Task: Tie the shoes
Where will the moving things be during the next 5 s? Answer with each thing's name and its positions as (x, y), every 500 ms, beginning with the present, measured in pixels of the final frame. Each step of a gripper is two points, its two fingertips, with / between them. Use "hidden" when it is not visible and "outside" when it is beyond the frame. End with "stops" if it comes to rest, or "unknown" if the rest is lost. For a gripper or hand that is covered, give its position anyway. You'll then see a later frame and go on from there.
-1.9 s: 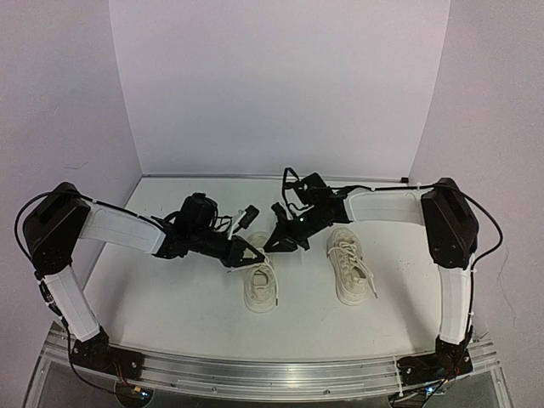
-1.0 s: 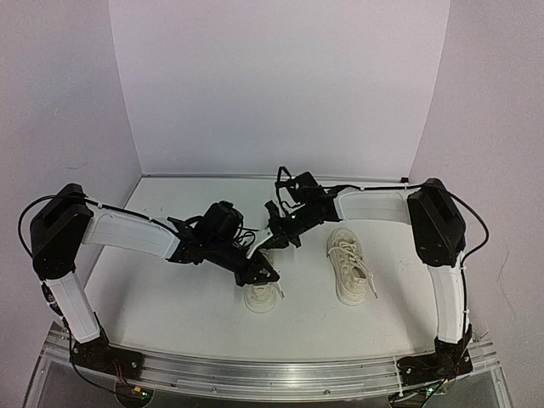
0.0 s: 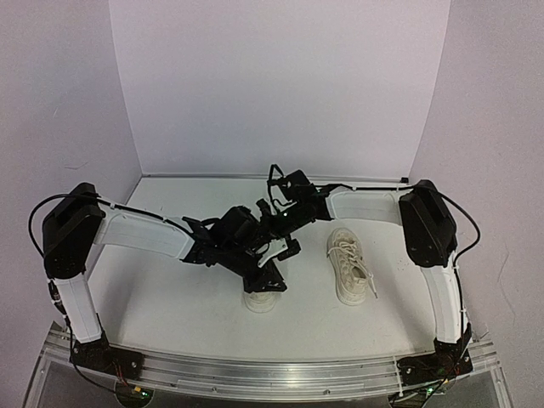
left gripper: (284, 291)/(287, 287) (263, 271)/(265, 268) (232, 288)/(235, 284) (256, 296)/(258, 293) (248, 275)/(250, 272) (244, 270)/(247, 267) (243, 271)/(246, 268) (246, 271)/(248, 267) (249, 271)/(251, 268) (247, 272)/(250, 269) (244, 271)/(246, 269)
right gripper: (246, 244)/(249, 247) (252, 250)/(257, 254) (264, 227)/(275, 235) (291, 268)/(302, 274) (289, 266)/(300, 273) (287, 278)/(298, 284) (285, 280)/(295, 287) (285, 279)/(291, 283) (286, 277)/(288, 280) (287, 278)/(290, 281) (290, 280)/(292, 283)

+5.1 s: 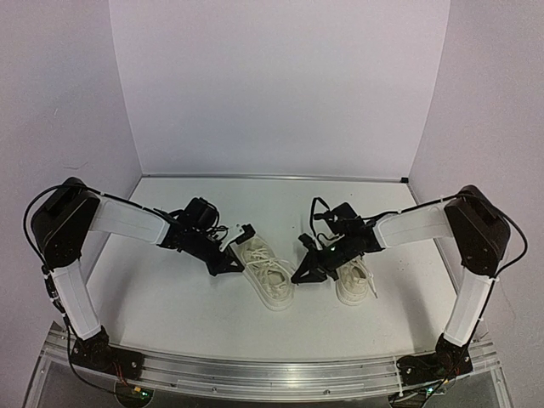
left gripper: (243, 271)/(245, 269) (237, 269)/(238, 267) (228, 270)/(230, 267) (224, 272)/(227, 269) (238, 265)/(241, 261) (252, 257)/(255, 253) (261, 254)/(264, 250) (264, 258)/(267, 255) (259, 257)/(261, 254) (250, 256)/(252, 253) (248, 256)/(251, 252)
right gripper: (291, 280)/(292, 283) (296, 285)/(298, 288) (296, 285)/(299, 288) (291, 277)/(299, 282) (287, 265)/(295, 273) (283, 254)/(292, 263) (281, 254)/(286, 261) (281, 255)/(285, 260) (286, 260)/(287, 263) (293, 268)/(295, 270) (284, 246)/(292, 252)

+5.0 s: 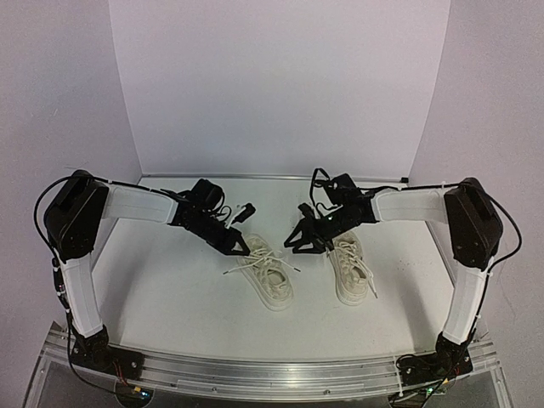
left gripper: (248, 256)/(251, 252) (248, 256)/(251, 252) (249, 255)/(251, 252) (249, 255)/(251, 252) (249, 255)/(251, 252) (249, 252)/(251, 249) (247, 251)/(249, 247) (245, 251)/(247, 248) (243, 253)/(245, 249) (243, 250)/(245, 247) (243, 240)/(246, 236)
right gripper: (284, 246)/(292, 252) (281, 245)/(290, 252) (279, 249)/(287, 255) (275, 254)/(283, 259) (277, 257)/(283, 262) (281, 260)/(282, 262) (290, 266)/(292, 268) (296, 271)/(298, 274) (298, 273)/(301, 276) (292, 266)/(297, 269) (273, 248)/(288, 251)

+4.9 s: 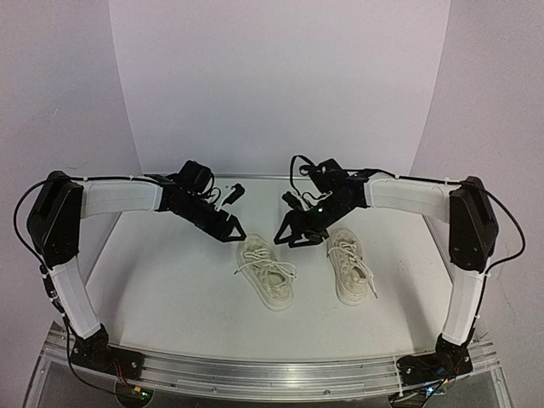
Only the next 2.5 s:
white lace-up sneaker: (267, 272) (267, 272) (266, 275) (302, 273) (312, 272) (312, 272)
left gripper: (244, 240)/(246, 236) (240, 240)/(242, 235) (238, 240)/(241, 235) (239, 238)/(242, 234) (217, 233)/(229, 228) (183, 225)/(208, 220)
right gripper: (275, 243)/(289, 247) (265, 269)/(283, 267) (273, 270)/(277, 270) (309, 269)/(313, 270) (323, 257)/(335, 261) (329, 239)/(352, 248)

